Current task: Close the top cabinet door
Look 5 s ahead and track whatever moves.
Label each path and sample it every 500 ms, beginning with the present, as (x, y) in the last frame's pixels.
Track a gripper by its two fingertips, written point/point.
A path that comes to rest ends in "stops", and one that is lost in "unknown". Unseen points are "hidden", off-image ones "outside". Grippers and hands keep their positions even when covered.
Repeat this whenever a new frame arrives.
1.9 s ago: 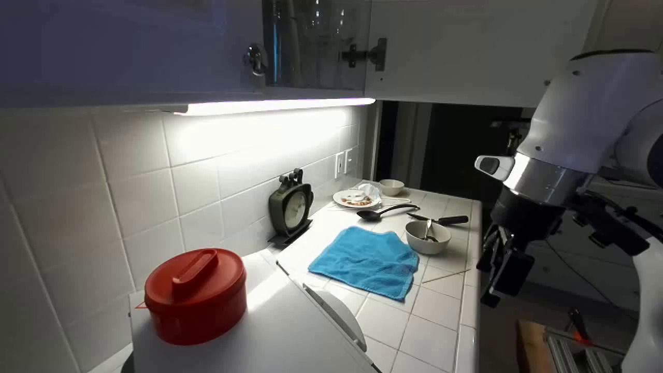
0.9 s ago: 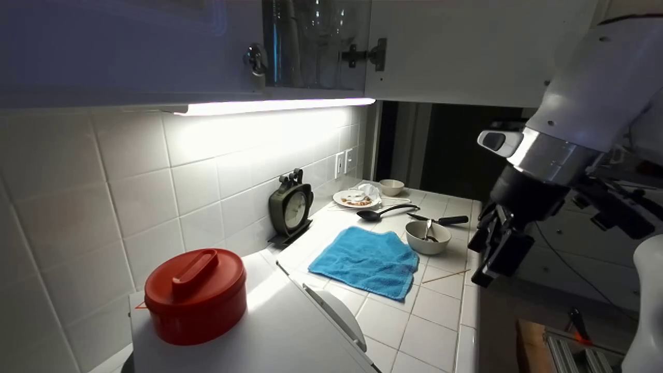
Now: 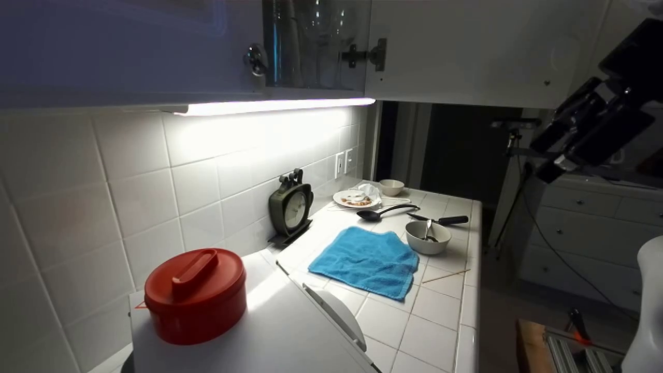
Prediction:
gripper: (534, 147)/(537, 173) (543, 128)/(530, 144) (563, 99)/(540, 112) (588, 64)/(561, 73) (603, 40)/(584, 43) (609, 30)/(591, 30) (614, 23)/(600, 23) (608, 21)/(603, 20) (581, 26)/(583, 26) (569, 28)/(579, 28) (568, 24)/(587, 23)

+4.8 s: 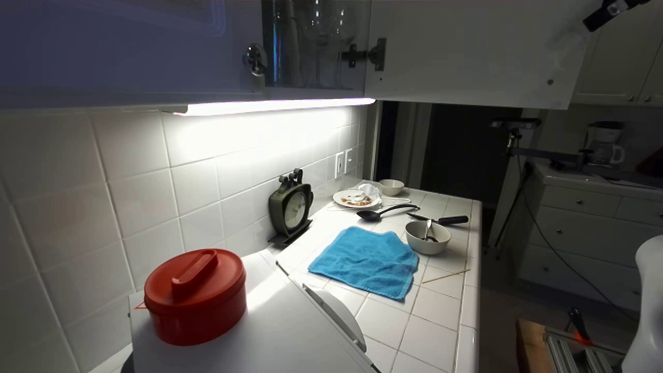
white cabinet door: (479, 52) (481, 52) (482, 53) (476, 53) (466, 54) (454, 54) (443, 53) (433, 53) (423, 53) (417, 53) (411, 53)
gripper: (567, 26)/(582, 26) (568, 20)/(594, 18) (557, 16)/(591, 14) (524, 19)/(561, 19) (507, 20)/(549, 20) (499, 9)/(557, 7) outside outside outside (424, 6)/(472, 3) (414, 6)/(459, 7)

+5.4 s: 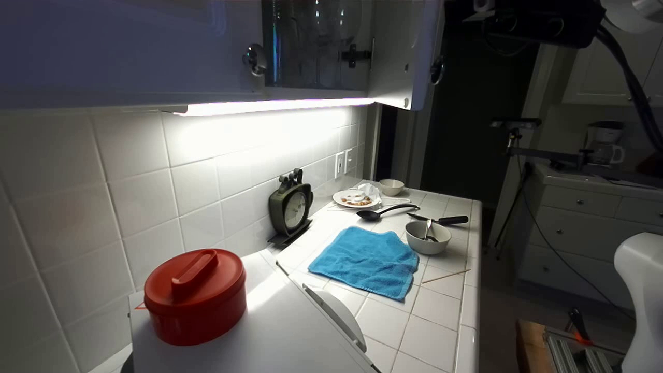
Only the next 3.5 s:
white cabinet door: (403, 53) (391, 53) (373, 53) (354, 51) (326, 50) stops
gripper: (400, 9)/(442, 14) (381, 29)/(421, 39) (383, 47)/(420, 66) (421, 49)/(454, 76) (459, 30)/(488, 53) (484, 56)/(489, 71) (498, 100)/(496, 111) (502, 120)/(499, 129)

